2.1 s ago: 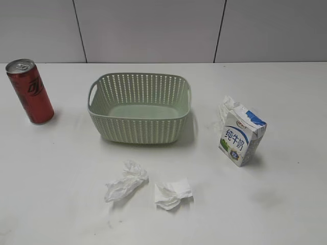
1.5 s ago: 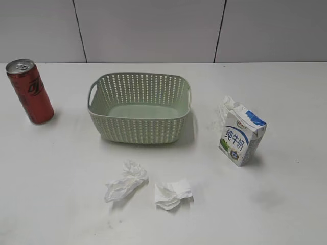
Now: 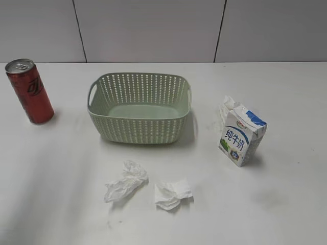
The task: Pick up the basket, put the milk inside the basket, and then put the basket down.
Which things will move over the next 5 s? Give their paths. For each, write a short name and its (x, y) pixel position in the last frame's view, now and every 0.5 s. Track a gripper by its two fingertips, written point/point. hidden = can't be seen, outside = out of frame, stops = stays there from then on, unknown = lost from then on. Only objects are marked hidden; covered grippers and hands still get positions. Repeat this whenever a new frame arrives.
green plastic basket: (139, 108) (139, 108) (139, 108) (136, 107) (132, 91) (131, 93) (131, 94) stops
white and blue milk carton: (242, 136) (242, 136) (242, 136) (242, 136) (242, 136) (242, 136) (242, 136) (242, 136) (242, 136) (243, 113) (238, 81)
left gripper: outside (67, 66)/(99, 69) (85, 108)/(109, 109) (88, 102)/(99, 105) (82, 87)/(94, 91) (81, 89)/(93, 92) (80, 90)/(93, 93) stops
right gripper: outside outside outside outside outside outside outside (252, 118)/(266, 104) (237, 147)/(254, 132) (237, 126)/(255, 112) (234, 94)/(252, 80)

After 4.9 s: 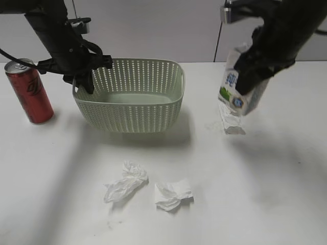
green plastic basket: (129, 95) (128, 97) (128, 99) (128, 99) (130, 96) (134, 94) (134, 100) (135, 105) stops
white and blue milk carton: (244, 81) (207, 85) (170, 90) (150, 91) (151, 88) (154, 86) (154, 92) (154, 98) stops
left gripper: (79, 90)/(91, 93) (78, 90)/(90, 94) (77, 90)/(89, 94) (77, 90)/(89, 94) (80, 89)/(92, 93) (80, 84)/(95, 86) (64, 71)/(90, 70) (46, 55)/(83, 51) (9, 14)/(54, 10) outside outside
right gripper: (240, 93)/(258, 80) (202, 95)/(220, 82) (165, 96)/(181, 84) (144, 96)/(160, 85) outside (310, 48)/(317, 36) outside outside outside outside outside

